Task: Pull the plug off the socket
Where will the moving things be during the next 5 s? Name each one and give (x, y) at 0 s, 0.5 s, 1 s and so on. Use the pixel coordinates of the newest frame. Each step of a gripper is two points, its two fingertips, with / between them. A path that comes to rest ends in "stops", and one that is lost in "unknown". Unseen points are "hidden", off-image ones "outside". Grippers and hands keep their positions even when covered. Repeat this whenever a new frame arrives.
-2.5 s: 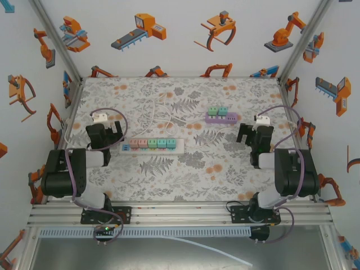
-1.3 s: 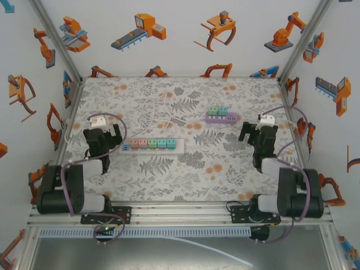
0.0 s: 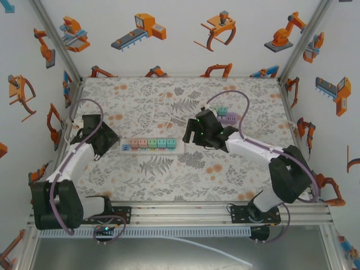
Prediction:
white power strip: (152, 146) (152, 146) (160, 146) (180, 153) (182, 154) stops
teal plug: (172, 143) (172, 143) (179, 143) (200, 149) (202, 150) stops
teal plug: (162, 143) (162, 143) (170, 143) (191, 149) (193, 150) stops
green plug: (152, 143) (152, 143) (160, 143) (181, 150) (183, 151) stops
pink plug: (143, 143) (143, 143) (151, 144) (171, 150) (174, 151) stops
pink plug: (134, 143) (134, 143) (142, 145) (162, 151) (164, 152) stops
robot's left gripper: (103, 141)/(111, 133) (113, 138)/(120, 132) (125, 139)/(131, 135) (145, 146)/(153, 141) (138, 139)/(149, 134) (132, 137)/(144, 133) (135, 143)/(148, 139) (138, 148)/(151, 145) (143, 149)/(155, 146) stops
robot's right gripper: (187, 130)/(200, 133) (184, 134)/(192, 137) (191, 132)/(197, 135) (215, 139)/(221, 142) (219, 130)/(229, 134) (205, 133)/(216, 120) (199, 152)/(200, 138) (195, 153)/(194, 145) stops

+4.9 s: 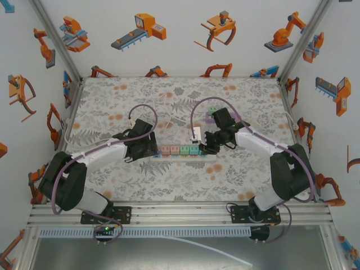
teal plug: (203, 150) (207, 144) (211, 139) (211, 150) (210, 167) (207, 168) stops
robot's left gripper: (143, 147)/(155, 145) (142, 147)/(154, 144) (137, 140)/(150, 138) (156, 140)/(167, 143) (175, 163)/(186, 172) (173, 160)/(185, 170) (170, 158)/(184, 168) (149, 149)/(167, 154) (123, 153)/(143, 149) (126, 150)/(145, 146) (134, 151)/(151, 147)
robot's right gripper: (195, 151)/(195, 145) (196, 148)/(196, 141) (201, 130)/(206, 125) (217, 142)/(221, 144) (214, 156)/(217, 160) (209, 157)/(213, 161) (215, 156)/(220, 162) (221, 140)/(230, 140) (199, 144)/(204, 129) (191, 152)/(190, 140) (185, 153)/(185, 145)

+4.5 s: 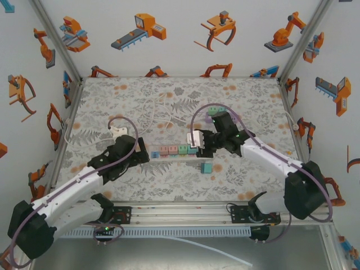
teal plug: (192, 149) (192, 149) (192, 149) (191, 149) (191, 149) (191, 147) (190, 142) (195, 138) (201, 153) (196, 166) (191, 167)
robot's left gripper: (126, 150)/(145, 146) (134, 151)/(151, 147) (138, 150)/(154, 148) (139, 149)/(155, 145) (139, 148)/(154, 144) (137, 148)/(152, 144) (134, 150)/(149, 146) (134, 142)/(150, 140) (162, 151)/(175, 160) (171, 155)/(183, 168) (167, 151)/(180, 164)
robot's right gripper: (191, 152)/(190, 140) (185, 153)/(185, 145) (184, 152)/(184, 145) (184, 152)/(183, 145) (184, 150)/(184, 144) (184, 150)/(184, 144) (184, 145)/(184, 138) (192, 121)/(197, 119) (204, 141)/(208, 143) (198, 154)/(202, 156) (193, 155)/(197, 158)

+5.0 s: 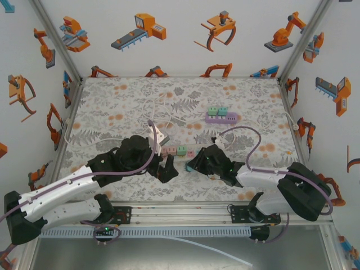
robot's left gripper: (167, 151)/(180, 164) (165, 150)/(180, 162) (162, 148)/(177, 160) (140, 144)/(160, 150) (120, 150)/(140, 148) (121, 153)/(140, 150) (125, 152)/(144, 148) (131, 152)/(149, 149) (134, 150)/(153, 148) stops
robot's right gripper: (193, 155)/(197, 158) (196, 154)/(202, 159) (205, 150)/(212, 154) (211, 135)/(221, 134) (185, 147)/(191, 135) (175, 152)/(175, 141) (174, 153)/(174, 145) (174, 153)/(174, 146) (173, 153)/(173, 147) (174, 151)/(175, 145) (174, 150)/(175, 144)

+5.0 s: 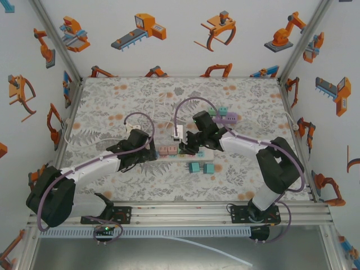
green plug: (182, 149) (180, 142) (178, 142) (178, 152) (179, 163) (179, 169) stops
robot's left gripper: (134, 149)/(153, 147) (132, 149)/(152, 146) (136, 143)/(154, 143) (145, 147)/(160, 154) (149, 150)/(165, 156) (148, 153)/(165, 158) (147, 152)/(165, 157) (147, 151)/(165, 157) (142, 147)/(161, 151) (127, 147)/(147, 146) (126, 147)/(144, 142)
robot's right gripper: (174, 149)/(175, 143) (173, 142)/(174, 135) (174, 137)/(178, 132) (183, 144)/(187, 142) (181, 155)/(186, 156) (178, 156)/(183, 157) (177, 157)/(184, 159) (181, 153)/(188, 155) (195, 143)/(204, 143) (183, 150)/(194, 138) (170, 146)/(174, 130)

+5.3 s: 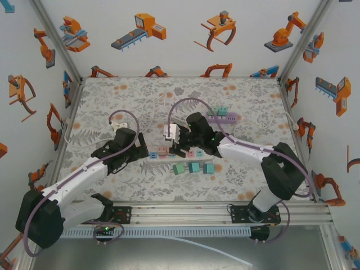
pink plug: (172, 151) (172, 151) (172, 151) (172, 150) (172, 150) (174, 148) (178, 141) (183, 134) (194, 131) (228, 143) (227, 158)
robot's left gripper: (126, 148)/(144, 142) (128, 149)/(146, 143) (129, 152)/(147, 147) (133, 154)/(150, 149) (135, 153)/(151, 148) (135, 152)/(151, 147) (135, 152)/(151, 147) (131, 154)/(147, 149) (131, 147)/(149, 142) (151, 146)/(164, 151) (158, 146)/(169, 156)
robot's right gripper: (164, 148)/(167, 135) (165, 152)/(166, 142) (164, 152)/(165, 144) (164, 151)/(164, 145) (165, 149)/(166, 143) (165, 147)/(166, 142) (169, 148)/(169, 143) (170, 140)/(172, 134) (197, 119)/(202, 117) (238, 136)/(240, 138) (238, 153)/(240, 156)

